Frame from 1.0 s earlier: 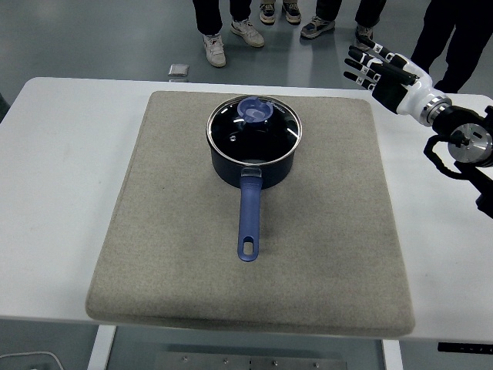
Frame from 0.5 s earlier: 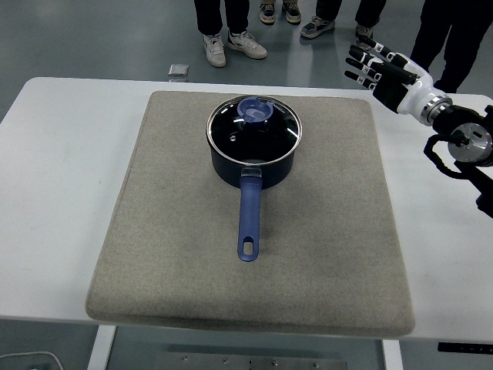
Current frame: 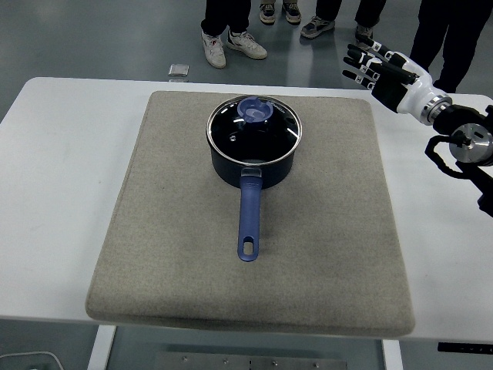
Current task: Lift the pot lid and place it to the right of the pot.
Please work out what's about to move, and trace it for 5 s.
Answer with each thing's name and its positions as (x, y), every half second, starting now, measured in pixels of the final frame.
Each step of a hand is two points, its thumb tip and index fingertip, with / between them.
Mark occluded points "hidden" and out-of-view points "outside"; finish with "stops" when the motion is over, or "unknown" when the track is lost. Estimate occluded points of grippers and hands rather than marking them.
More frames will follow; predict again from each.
white and black five-fingered robot hand: (369, 65)/(358, 36) (363, 68)/(349, 37) (333, 71)/(320, 35) (290, 89)/(285, 46) (277, 99)/(259, 51) (267, 121)/(229, 82) (272, 128)/(230, 95) (273, 127)/(232, 93) (272, 129)/(233, 99) (271, 126)/(237, 103) (270, 126)/(237, 102)

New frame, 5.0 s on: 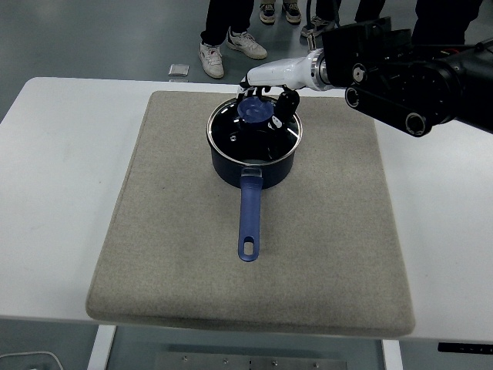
glass pot lid with blue knob: (254, 129) (255, 131) (257, 129) (273, 117) (322, 106) (356, 119) (351, 141) (346, 154) (342, 160) stops
white and black five-fingered robot hand: (270, 126)/(237, 102) (269, 127)/(238, 101) (271, 125)/(240, 98) (289, 113)/(260, 85) (335, 102)/(311, 76) (368, 116)/(346, 91) (363, 140)/(343, 117) (358, 152)/(336, 130) (360, 159)/(331, 121) (342, 138)/(316, 95) (330, 91)/(322, 46)

